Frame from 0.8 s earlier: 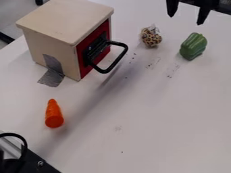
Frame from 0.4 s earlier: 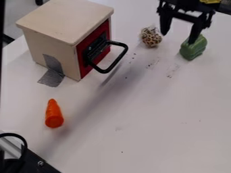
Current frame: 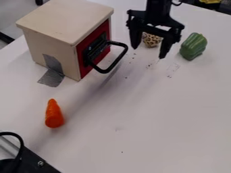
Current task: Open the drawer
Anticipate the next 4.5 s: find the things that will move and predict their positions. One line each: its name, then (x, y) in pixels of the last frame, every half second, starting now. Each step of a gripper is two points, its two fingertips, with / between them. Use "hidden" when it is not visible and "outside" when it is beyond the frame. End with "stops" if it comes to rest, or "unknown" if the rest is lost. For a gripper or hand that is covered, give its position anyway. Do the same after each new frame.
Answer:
red-fronted wooden drawer: (79, 43) (79, 43) (79, 42) (79, 42) (80, 42) (80, 43) (81, 43) (85, 45) (105, 52) (114, 53)
black robot gripper: (135, 49)/(161, 59) (120, 60)/(144, 70) (118, 63)/(141, 74) (119, 63)/(141, 74) (117, 65)/(135, 74) (114, 68)/(128, 75) (112, 70)/(121, 76) (117, 74)/(123, 78) (142, 83)/(149, 86) (153, 77)/(161, 82)

